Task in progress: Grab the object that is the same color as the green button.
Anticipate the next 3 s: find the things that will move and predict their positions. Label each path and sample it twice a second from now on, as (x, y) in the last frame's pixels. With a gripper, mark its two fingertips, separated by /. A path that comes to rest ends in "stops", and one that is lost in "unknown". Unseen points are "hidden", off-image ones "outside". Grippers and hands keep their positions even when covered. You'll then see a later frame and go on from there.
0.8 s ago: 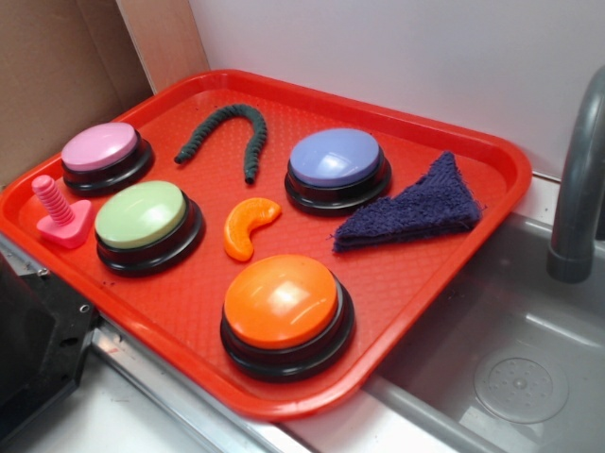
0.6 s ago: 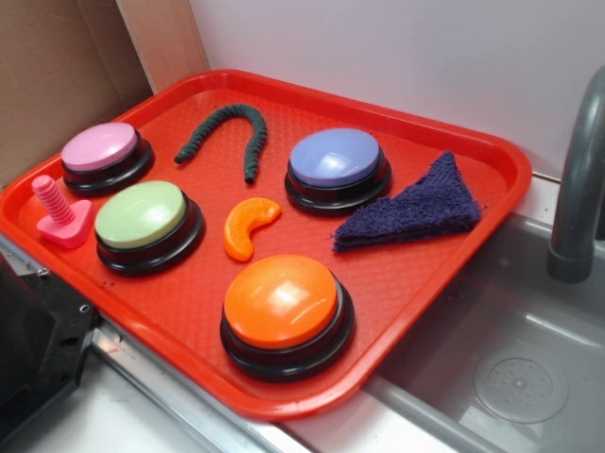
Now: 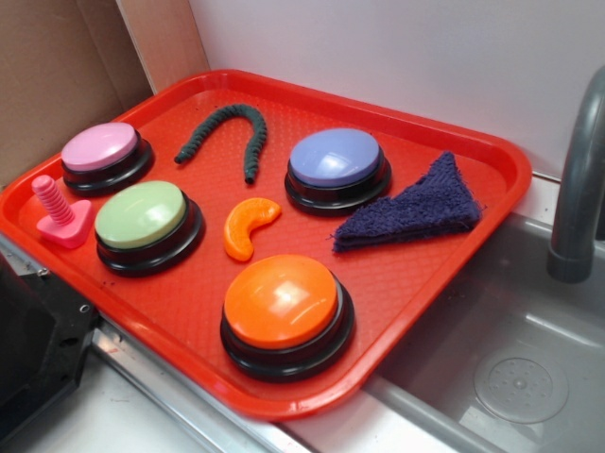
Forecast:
robot's right gripper: outside outside (112, 32)/(176, 27) (147, 77)/(195, 84) (165, 119)/(212, 128) (200, 141)/(226, 150) (204, 149)/(220, 155)

